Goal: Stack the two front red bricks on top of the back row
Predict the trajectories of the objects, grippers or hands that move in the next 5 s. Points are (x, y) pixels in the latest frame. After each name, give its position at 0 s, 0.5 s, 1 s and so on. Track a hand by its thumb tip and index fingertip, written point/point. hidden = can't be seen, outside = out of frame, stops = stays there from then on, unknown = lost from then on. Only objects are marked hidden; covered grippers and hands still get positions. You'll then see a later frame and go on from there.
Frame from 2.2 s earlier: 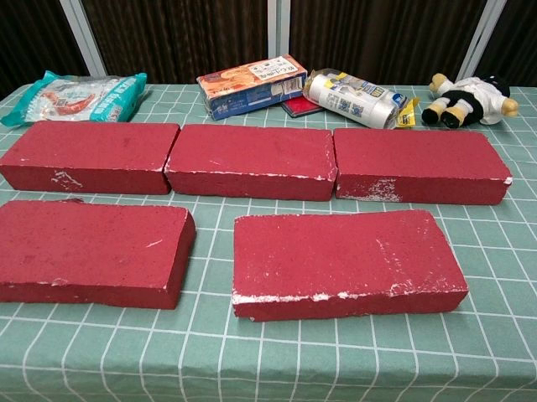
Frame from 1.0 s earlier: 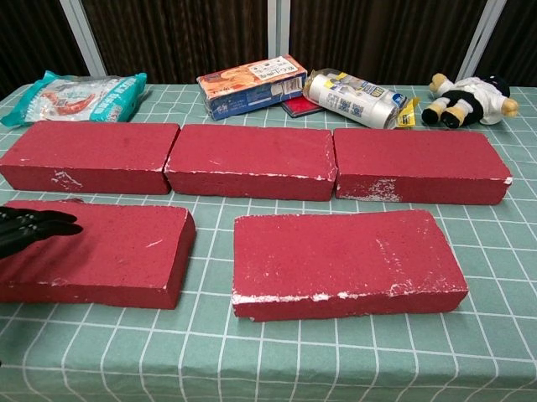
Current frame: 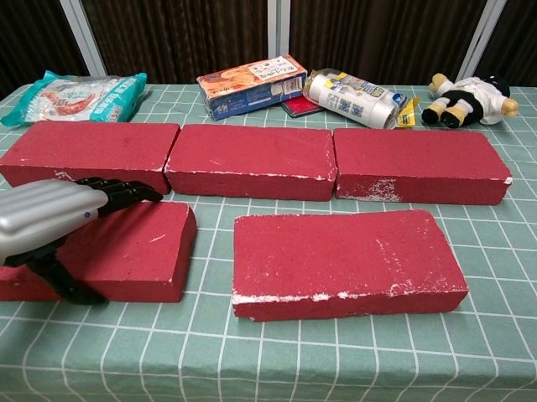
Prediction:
red brick: (86, 250) (86, 248) (89, 224) (106, 155) (139, 136) (143, 130) (140, 131) stops
left robot hand: (107, 301)/(162, 199) (108, 300)/(166, 198) (108, 275)/(173, 173) (135, 202)/(186, 104) (164, 177)/(207, 92) (168, 170)/(211, 88) (166, 170)/(208, 90) (164, 172)/(206, 95) (164, 173)/(207, 97) (154, 170)/(200, 91) (130, 161)/(179, 73)

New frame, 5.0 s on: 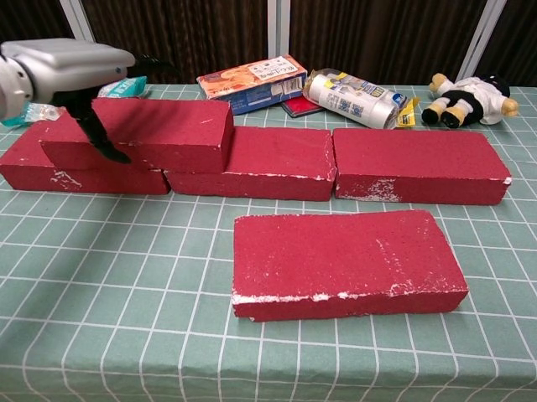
red brick with chipped white edge: (344, 265) (344, 265) (344, 265) (344, 265) (343, 265) (343, 252) (342, 207) (331, 126) (324, 132) (317, 135) (316, 135)
left robot hand: (130, 161)/(179, 73) (0, 138)/(20, 60) outside outside outside outside outside outside outside outside outside
right robot hand: outside outside outside (433, 303)/(346, 199) (392, 307)/(321, 208) (381, 296)/(319, 194) (378, 251)/(321, 148) (363, 161)/(311, 71) (351, 161)/(304, 84) (343, 163)/(302, 90) (341, 162)/(303, 90)

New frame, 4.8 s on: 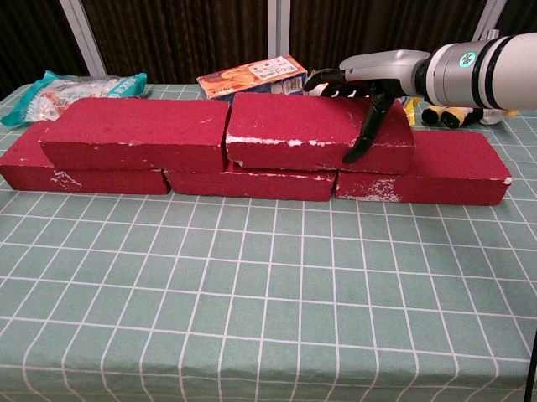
red brick with chipped white edge: (318, 134) (313, 136) (314, 135) (310, 137) stops
right robot hand: (343, 161)/(305, 89) (338, 163)/(301, 92) (340, 162)/(301, 90) (335, 164)/(297, 94) (331, 166)/(294, 96) (331, 167)/(293, 98) (335, 168)/(294, 99) (339, 164)/(299, 93) (349, 158)/(307, 85) (498, 129)/(451, 20) outside

